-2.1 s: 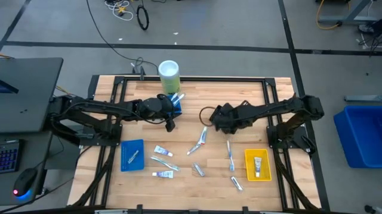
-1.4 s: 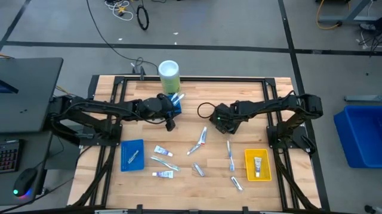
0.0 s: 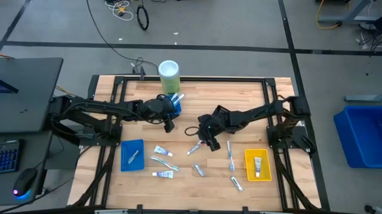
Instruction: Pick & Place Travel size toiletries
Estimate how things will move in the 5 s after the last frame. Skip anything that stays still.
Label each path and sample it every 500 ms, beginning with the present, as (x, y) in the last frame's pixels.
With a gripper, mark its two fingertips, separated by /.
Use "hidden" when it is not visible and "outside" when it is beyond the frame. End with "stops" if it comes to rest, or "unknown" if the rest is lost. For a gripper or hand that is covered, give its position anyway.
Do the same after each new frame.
red and white toothpaste tube: (204, 136) hidden (201, 137) hidden hidden hidden hidden hidden (251, 165) stops
robot's left gripper: (177, 112)/(179, 115) (177, 111)/(179, 114) (177, 111)/(178, 114) (177, 111)/(178, 114) (177, 111)/(178, 114) (177, 112)/(178, 115) (179, 118)/(180, 122) (181, 133)/(181, 137) (180, 139)/(180, 143) (190, 144)/(190, 151) (191, 147)/(192, 153)
robot's right gripper: (201, 142)/(197, 134) (206, 142)/(201, 134) (205, 142)/(203, 139) (204, 143)/(204, 139) (244, 166)/(246, 164) (254, 168)/(257, 165) (244, 168)/(247, 163) (214, 142)/(217, 133) (202, 134)/(206, 124) (202, 128)/(205, 120) (201, 124)/(204, 116)

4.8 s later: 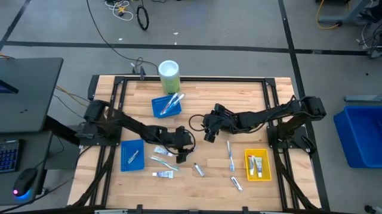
silver nail clipper: (191, 150) (191, 150) (189, 149) hidden hidden hidden hidden hidden (134, 153) stops
robot's left gripper: (193, 145)/(193, 152) (191, 147)/(191, 152) (187, 146)/(187, 147) (159, 138)/(159, 139) (132, 147)/(133, 148) (131, 151)/(135, 153) (146, 146)/(148, 150) (165, 148)/(166, 153) (167, 162)/(166, 167) (167, 164)/(167, 165) (175, 131)/(175, 131)

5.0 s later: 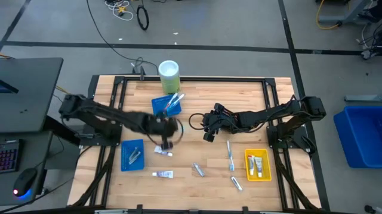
purple and white toothpaste tube: (163, 151) (163, 151) (163, 151) (163, 151) (163, 151) (163, 151) (163, 151) (166, 151) (176, 146) (180, 144) (182, 144)
robot's left gripper: (175, 131)/(175, 131) (173, 103)/(173, 104) (169, 99)/(172, 102) (183, 112)/(184, 117) (184, 122)/(185, 126) (167, 141)/(167, 146) (166, 149)/(165, 155) (167, 150)/(166, 155) (179, 148)/(179, 150) (185, 142)/(185, 144) (186, 143)/(185, 145)
robot's right gripper: (201, 124)/(203, 117) (201, 124)/(203, 117) (200, 124)/(202, 117) (197, 127)/(200, 120) (206, 149)/(208, 143) (206, 147)/(208, 141) (206, 147)/(208, 141) (204, 144)/(206, 138) (189, 150)/(191, 141) (188, 149)/(189, 141) (187, 147)/(188, 142)

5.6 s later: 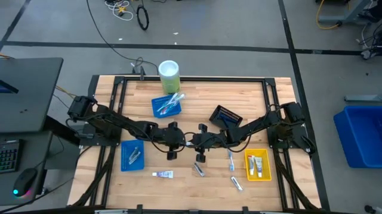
purple and white toothpaste tube: (185, 143) (201, 144) (237, 154) (256, 162) (256, 159) (254, 159) hidden hidden (254, 158) stops
robot's left gripper: (185, 143)/(185, 145) (185, 141)/(185, 147) (186, 137)/(186, 144) (185, 134)/(187, 140) (185, 132)/(187, 137) (192, 137)/(192, 143) (195, 157)/(193, 165) (202, 167)/(199, 174) (197, 169)/(196, 170) (170, 139)/(170, 141) (138, 141)/(140, 142)
robot's right gripper: (188, 146)/(188, 143) (200, 142)/(200, 140) (250, 155)/(250, 152) (263, 165)/(262, 163) (264, 166)/(262, 162) (245, 168)/(244, 163) (227, 166)/(225, 160) (222, 156)/(221, 150) (215, 143)/(215, 138) (207, 123)/(211, 116) (204, 119)/(209, 111)

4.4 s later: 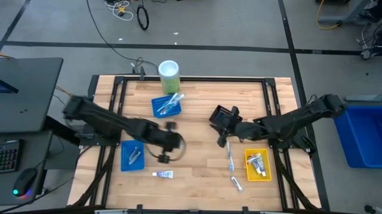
wrapped blue and white toothbrush: (230, 156) (230, 156) (230, 156) (230, 156) (230, 156) (230, 156) (230, 156) (230, 156) (222, 153) (199, 140) (184, 128)
robot's left gripper: (179, 145)/(179, 147) (142, 136)/(143, 138) (136, 146)/(137, 147) (140, 145)/(143, 149) (156, 135)/(158, 140) (157, 130)/(159, 135) (157, 120)/(160, 125) (158, 116)/(161, 120) (158, 114)/(161, 118) (159, 115)/(162, 120) (165, 123)/(167, 128)
robot's right gripper: (210, 125)/(213, 119) (204, 119)/(209, 112) (203, 113)/(208, 105) (198, 111)/(202, 104) (198, 111)/(202, 104) (200, 136)/(201, 129) (224, 153)/(228, 148) (228, 154)/(232, 150) (221, 155)/(222, 155) (193, 135)/(193, 134) (186, 124)/(186, 123)

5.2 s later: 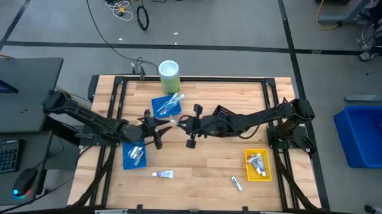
wrapped blue and white toothbrush: (178, 124) (174, 126) (173, 125) (174, 123) (171, 116) (170, 101) stops
robot's left gripper: (170, 122)/(172, 126) (178, 127)/(179, 132) (179, 126)/(180, 131) (180, 128)/(180, 129) (177, 119)/(177, 119) (169, 103)/(169, 104) (164, 105)/(165, 108) (168, 103)/(169, 108) (179, 126)/(178, 132) (185, 139)/(184, 145) (186, 137)/(185, 143)
robot's right gripper: (178, 124)/(178, 123) (174, 127)/(174, 125) (174, 127)/(174, 125) (174, 126)/(174, 123) (191, 118)/(193, 111) (199, 121)/(201, 114) (201, 123)/(203, 116) (202, 130)/(204, 123) (209, 155)/(211, 148) (219, 174)/(221, 167) (230, 183)/(233, 177)

